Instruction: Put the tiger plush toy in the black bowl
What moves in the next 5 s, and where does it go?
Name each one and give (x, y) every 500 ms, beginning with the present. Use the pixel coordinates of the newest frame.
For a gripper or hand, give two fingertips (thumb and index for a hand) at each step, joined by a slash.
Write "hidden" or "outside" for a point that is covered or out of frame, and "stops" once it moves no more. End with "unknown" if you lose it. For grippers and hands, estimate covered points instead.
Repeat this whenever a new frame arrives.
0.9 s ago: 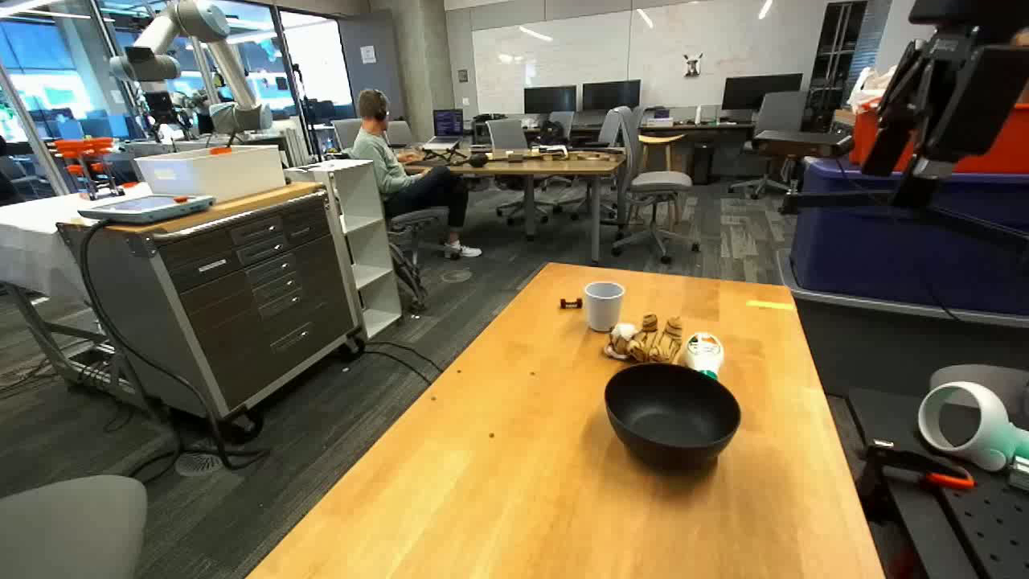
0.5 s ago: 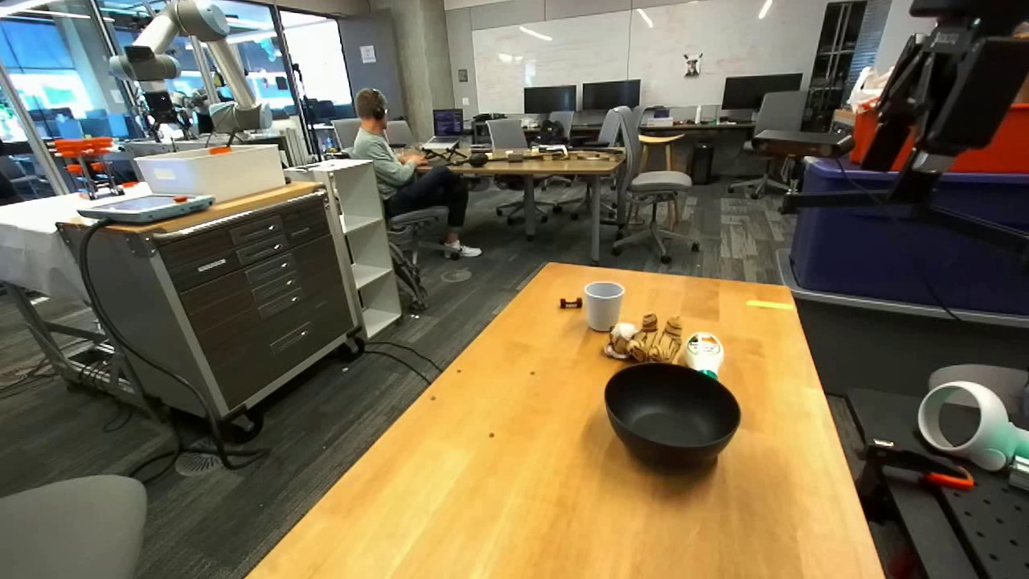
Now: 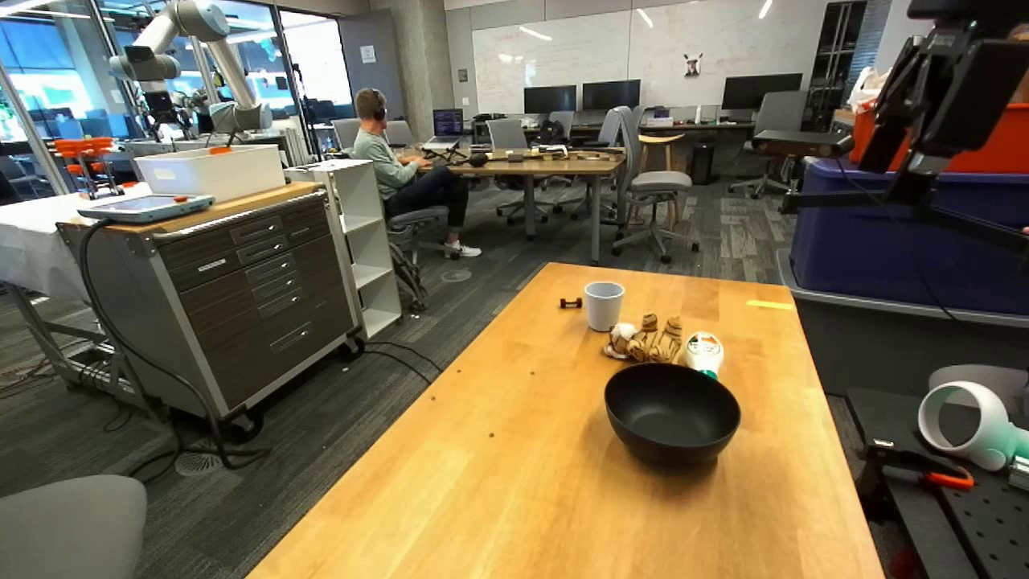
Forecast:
human hand: outside outside (920, 264)/(886, 267) (920, 293)/(888, 295) (921, 322)/(889, 323) (920, 352)/(889, 355) (916, 368)/(884, 368) (911, 372)/(879, 373) (905, 372)/(879, 375) (904, 364)/(880, 368) (908, 357)/(884, 363)
gripper: (869, 170)/(895, 201) (768, 153)/(754, 170) (706, 168)/(670, 183) (683, 192)/(643, 211) (678, 227)/(640, 246) (693, 258)/(656, 278) (701, 285)/(666, 305) (705, 300)/(672, 322) (698, 311)/(667, 334) (681, 322)/(665, 333) (671, 325)/(669, 326)

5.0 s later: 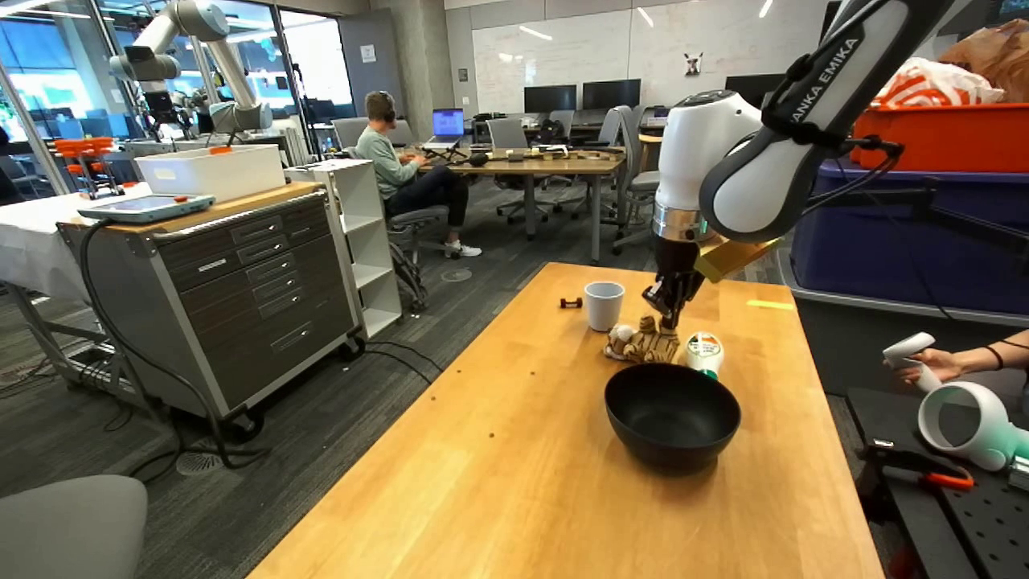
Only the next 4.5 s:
tiger plush toy: (641, 341) (633, 333) (613, 307) (614, 308) (668, 337) (701, 365) (703, 384) stops
human hand: (908, 357)/(884, 363) (930, 315)/(900, 317) (961, 283)/(932, 283) (995, 283)/(971, 288) (985, 317)/(953, 322) (971, 338)/(938, 344) (963, 346)/(932, 353) (962, 333)/(928, 338) (963, 316)/(925, 319) (993, 288)/(965, 284)
gripper: (671, 325)/(669, 326) (661, 316)/(660, 317) (628, 269)/(626, 269) (640, 270)/(639, 271) (696, 289)/(695, 290) (720, 319)/(719, 320) (715, 340)/(715, 342) (712, 345)/(710, 353) (709, 324)/(700, 352) (693, 286)/(678, 317)

